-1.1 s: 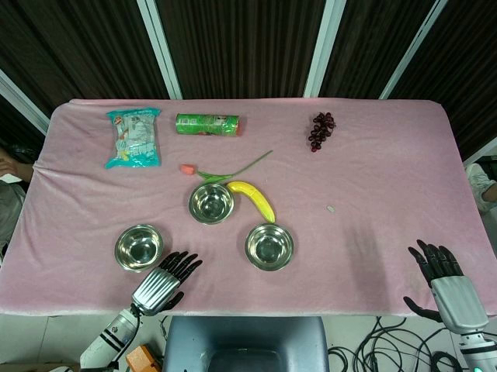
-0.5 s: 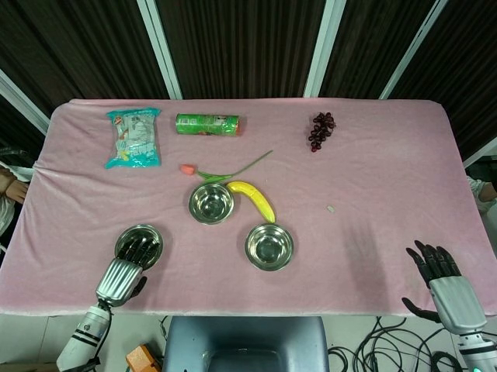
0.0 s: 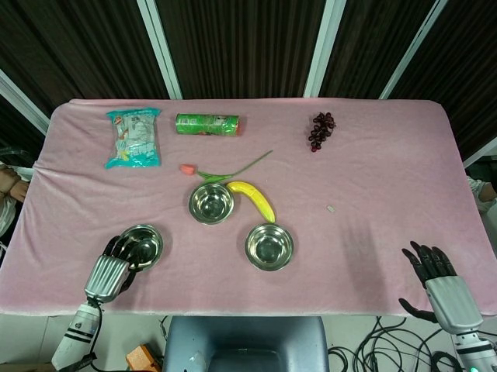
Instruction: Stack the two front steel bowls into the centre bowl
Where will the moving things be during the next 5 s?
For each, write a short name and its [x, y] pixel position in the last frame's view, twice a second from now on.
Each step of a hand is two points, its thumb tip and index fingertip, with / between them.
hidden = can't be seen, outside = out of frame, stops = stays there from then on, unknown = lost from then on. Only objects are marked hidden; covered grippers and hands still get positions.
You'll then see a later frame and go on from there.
steel bowl: [139, 247] [148, 240] [163, 203] [194, 193] [211, 203] stops
steel bowl: [269, 246] [269, 246] [269, 246] [269, 246] [269, 246] [269, 246] [269, 246] [278, 243] [278, 227] [250, 201] [221, 197]
left robot hand: [135, 268]/[138, 245] [138, 253]/[137, 239] [156, 219]/[155, 204] [189, 210]/[189, 193] [191, 226]/[195, 200] [134, 256]/[138, 220] [85, 280]/[83, 243] [76, 285]/[73, 248] [74, 285]/[71, 247] [70, 283]/[66, 245] [62, 282]/[54, 243]
right robot hand: [399, 299]/[402, 250] [399, 299]/[402, 250] [402, 298]/[407, 249] [412, 296]/[418, 246] [408, 296]/[413, 246] [365, 287]/[358, 240] [295, 277]/[279, 232] [271, 264]/[257, 222] [260, 239]/[248, 199] [229, 212]/[219, 169] [198, 211]/[188, 171]

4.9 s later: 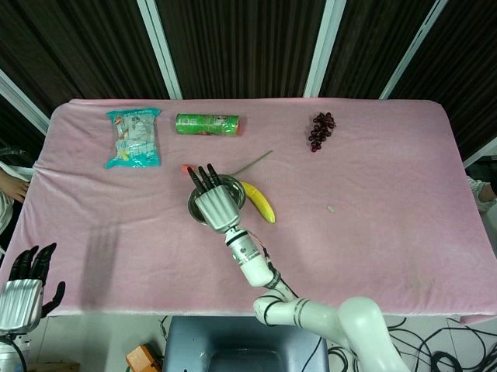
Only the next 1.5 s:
steel bowl: [223, 195] [211, 202] stops
right robot hand: [199, 208]/[189, 167] [195, 220]/[185, 184] [233, 230]/[217, 197] [284, 246]/[265, 208]

